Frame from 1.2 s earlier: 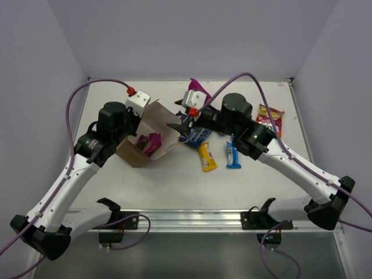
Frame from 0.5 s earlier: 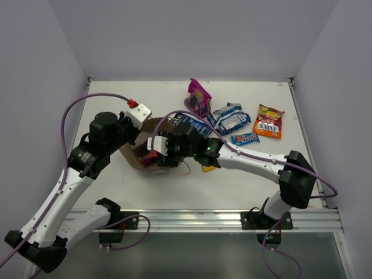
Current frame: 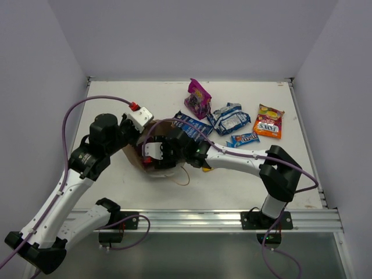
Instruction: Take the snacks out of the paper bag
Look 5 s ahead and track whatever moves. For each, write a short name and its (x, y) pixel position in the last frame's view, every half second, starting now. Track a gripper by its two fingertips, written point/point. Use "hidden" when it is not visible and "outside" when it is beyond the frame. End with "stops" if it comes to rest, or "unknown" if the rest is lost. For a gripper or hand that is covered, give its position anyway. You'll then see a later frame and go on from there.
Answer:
brown paper bag: (152, 148) (153, 148) (152, 145) (148, 139) (145, 138) (143, 138) (135, 131) (117, 115) (106, 104) stops
purple snack pouch: (146, 153) (146, 153) (150, 150) (164, 127) (217, 66) (242, 85) (246, 95) stops
robot's left gripper: (146, 125)/(146, 125) (146, 125)/(146, 125) (145, 126)/(145, 126) (136, 122)/(136, 122) (129, 121)/(129, 121) (127, 121)/(127, 121) (119, 116)/(119, 116) (94, 101)/(94, 101) (79, 90)/(89, 88) (60, 83)/(85, 76) (53, 95)/(87, 93)
robot's right gripper: (161, 160)/(160, 143) (157, 152)/(157, 152) (164, 141)/(164, 141) (180, 116)/(180, 116) (241, 55)/(241, 55) (254, 87)/(254, 87) (244, 89)/(262, 89) (263, 77)/(287, 81) (251, 97)/(272, 100) (266, 98)/(291, 98) (307, 116)/(340, 116)

